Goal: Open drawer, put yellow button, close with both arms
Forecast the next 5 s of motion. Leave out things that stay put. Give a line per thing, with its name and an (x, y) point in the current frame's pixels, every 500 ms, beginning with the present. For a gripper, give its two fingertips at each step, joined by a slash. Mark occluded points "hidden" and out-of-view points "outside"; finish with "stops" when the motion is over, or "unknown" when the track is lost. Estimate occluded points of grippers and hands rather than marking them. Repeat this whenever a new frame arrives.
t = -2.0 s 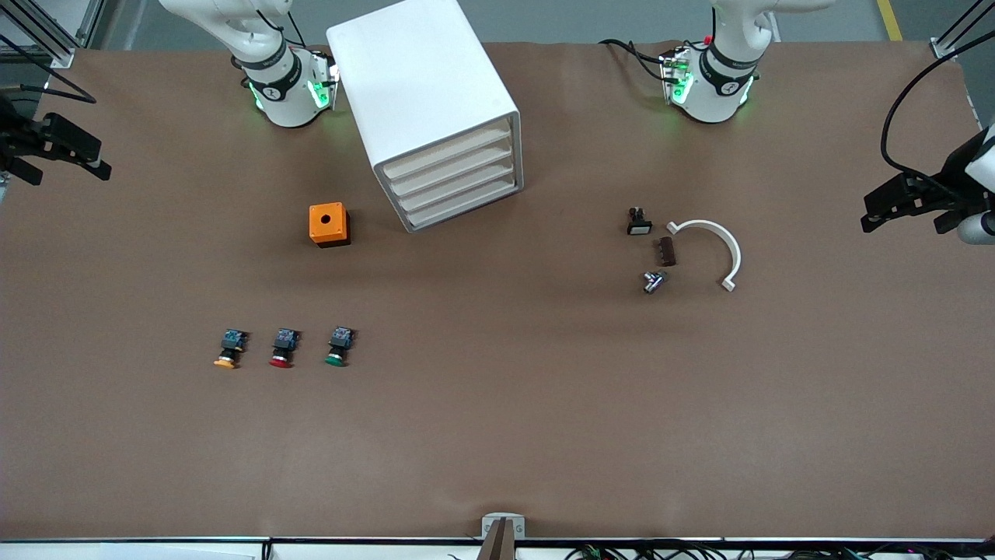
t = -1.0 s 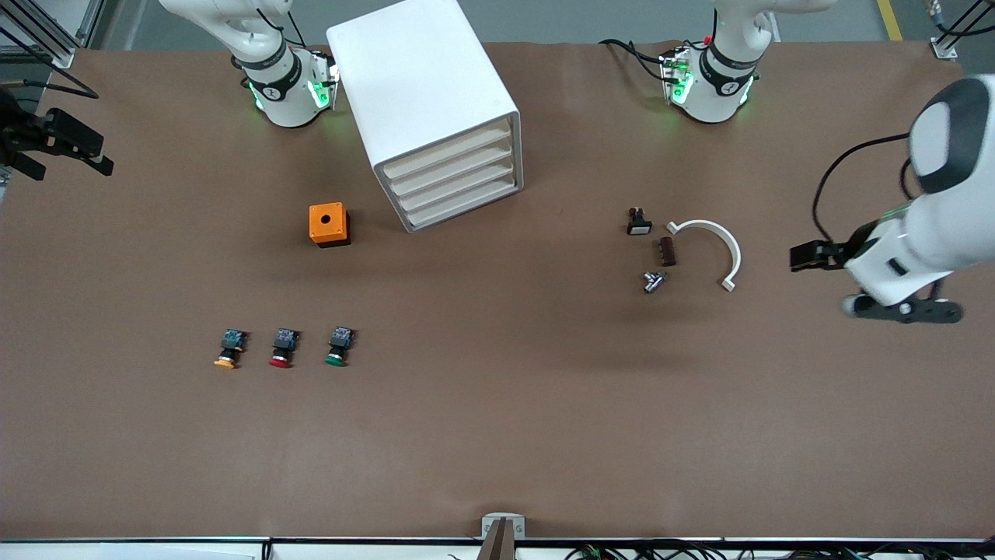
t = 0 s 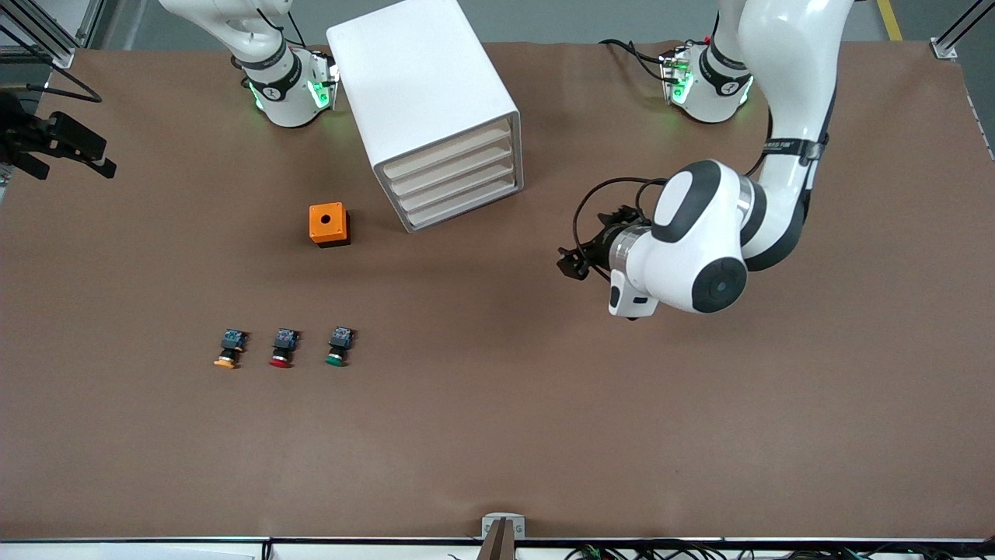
white top drawer: (426, 100) (426, 100) (426, 100) (426, 100) (426, 100) (426, 100) (434, 118) (446, 148) (455, 168) (461, 181) (463, 188)
robot's left gripper: (561, 250)/(596, 217) (520, 208)/(534, 167) (506, 197)/(506, 170) (492, 178)/(492, 164) (474, 151)/(474, 137) (470, 141)/(469, 135) (471, 146)/(471, 142) (490, 179)/(490, 175) (507, 206)/(507, 202) (517, 223)/(518, 215) (516, 251)/(535, 213)
robot's right gripper: (50, 174)/(112, 173) (50, 174)/(112, 173) (47, 174)/(109, 173) (63, 195)/(122, 195) (64, 206)/(123, 206) (69, 229)/(125, 231) (59, 244)/(117, 247) (102, 290)/(154, 293) (146, 311)/(192, 316) (172, 327)/(213, 334) (202, 338)/(241, 345)

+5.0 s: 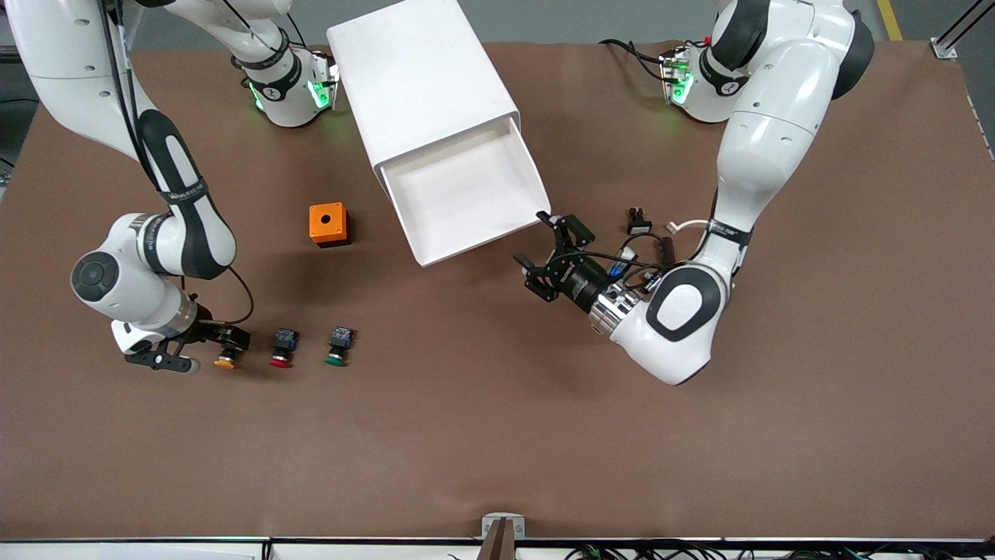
yellow push button: (230, 348) (230, 348) (231, 348) (227, 345) (208, 324) (220, 277) (271, 232) (337, 195) (395, 174) (442, 176) (464, 184)
robot's left gripper: (516, 253)/(537, 214) (547, 274)/(580, 238) (567, 313)/(602, 282) (564, 310)/(606, 285) (571, 329)/(612, 301) (577, 332)/(618, 304) (586, 337)/(628, 310) stops
robot's right gripper: (204, 338)/(243, 345) (214, 341)/(252, 347) (227, 343)/(246, 346) (228, 339)/(244, 342) (205, 316)/(223, 320) (223, 260)/(241, 267) (273, 209)/(291, 219) (350, 173)/(367, 185) (404, 155)/(420, 168) (448, 163)/(462, 177) (469, 173)/(481, 187)

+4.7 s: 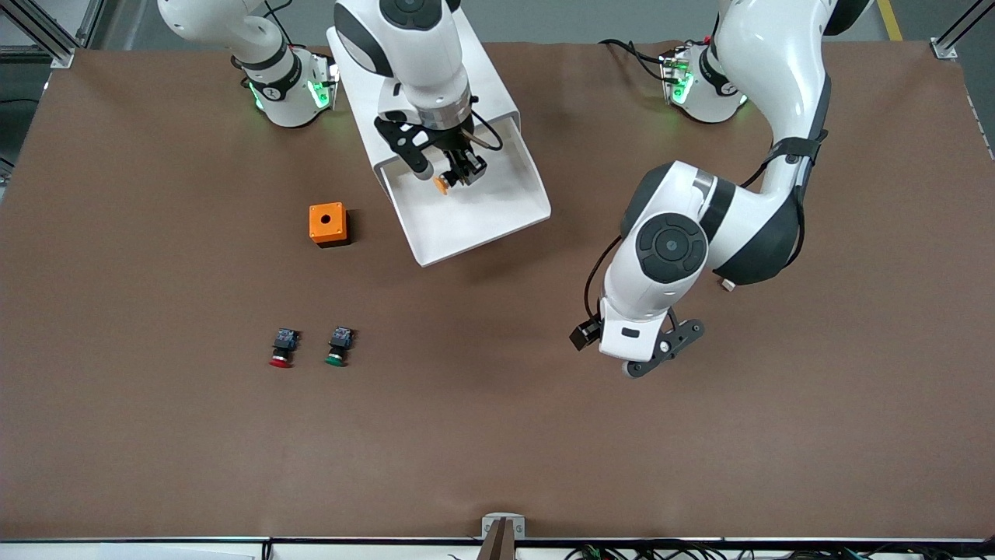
white top drawer: (463, 188) (463, 188) (463, 188) (463, 188) (463, 188) (463, 188) (463, 188) (459, 178) (451, 163) (441, 138) (430, 111)
yellow push button: (452, 179) (471, 186) (483, 193) (483, 194) (483, 194) (483, 194) (483, 194) hidden hidden hidden hidden
robot's left gripper: (586, 339)/(628, 312) (586, 339)/(628, 311) (586, 339)/(628, 311) (585, 338)/(627, 311) (556, 320)/(599, 297) (528, 300)/(573, 280) (501, 277)/(546, 261) (478, 256)/(523, 244) (456, 230)/(500, 220) (441, 203)/(484, 194) (434, 185)/(476, 175)
robot's right gripper: (458, 166)/(471, 180) (475, 176)/(487, 190) (487, 181)/(498, 196) (483, 171)/(508, 204) (473, 174)/(500, 208) (390, 185)/(427, 217) (281, 197)/(328, 224) (181, 217)/(233, 233) (121, 226)/(175, 229) (91, 225)/(149, 226) (89, 225)/(148, 226)

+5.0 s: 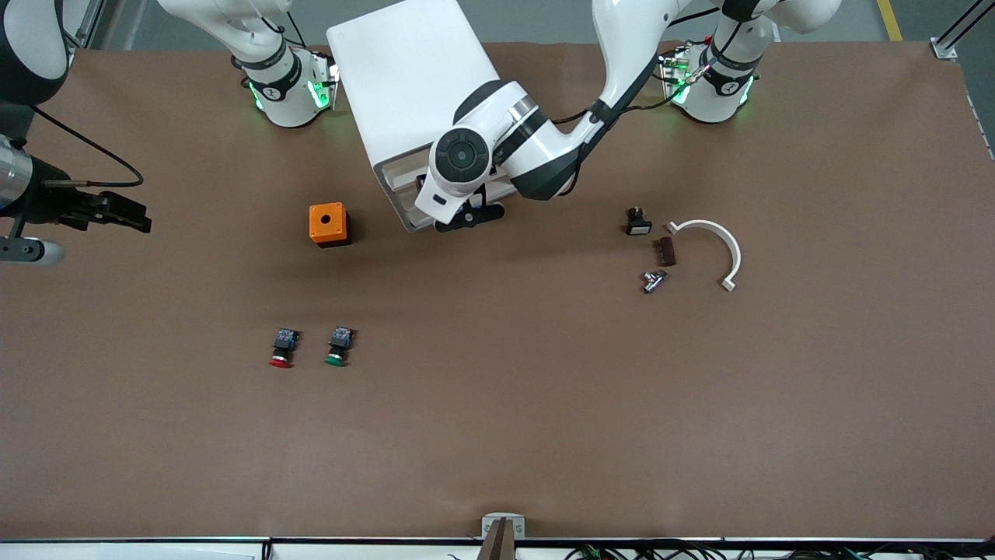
robot's left gripper: (433, 184)/(475, 174) (430, 177)/(471, 165) (429, 174)/(470, 162) (440, 192)/(482, 179) (522, 209)/(571, 195) (674, 196)/(731, 186) (776, 207)/(835, 198) (794, 211)/(854, 206) (833, 196)/(892, 193) (849, 213)/(913, 211) (863, 218)/(931, 217)
robot's right gripper: (89, 225)/(147, 226) (87, 225)/(145, 227) (65, 222)/(126, 225) (63, 204)/(125, 206) (46, 192)/(108, 197) (31, 185)/(95, 189) (32, 174)/(96, 178) (45, 175)/(107, 178) stops

